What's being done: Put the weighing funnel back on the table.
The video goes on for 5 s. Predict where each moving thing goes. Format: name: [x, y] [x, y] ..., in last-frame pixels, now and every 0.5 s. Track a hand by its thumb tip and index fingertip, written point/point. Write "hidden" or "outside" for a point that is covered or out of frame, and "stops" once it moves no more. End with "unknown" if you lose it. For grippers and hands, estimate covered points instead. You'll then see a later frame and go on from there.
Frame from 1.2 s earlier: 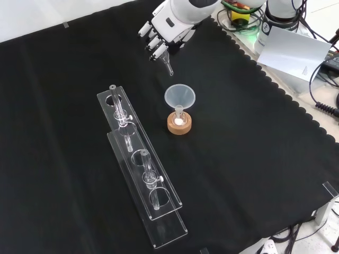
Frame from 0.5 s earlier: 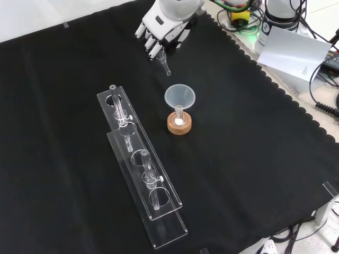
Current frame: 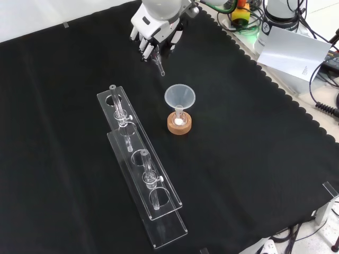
glass weighing funnel: [157, 60] [154, 64] [153, 73] [152, 81] [152, 88] [153, 95] [153, 100] stops
white five-fingered robot hand: [165, 53]/[145, 60] [162, 60]/[142, 66] [161, 68]/[142, 75] [160, 77]/[141, 83] [160, 84]/[142, 90] [161, 90]/[143, 97] [161, 95]/[143, 103] stops

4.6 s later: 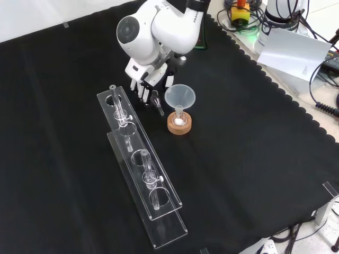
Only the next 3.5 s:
white five-fingered robot hand: [164, 96]/[147, 104] [163, 95]/[145, 103] [165, 93]/[144, 102] [164, 87]/[139, 96] [164, 81]/[133, 89] [164, 71]/[131, 77] [167, 59]/[133, 62] [170, 52]/[135, 55]

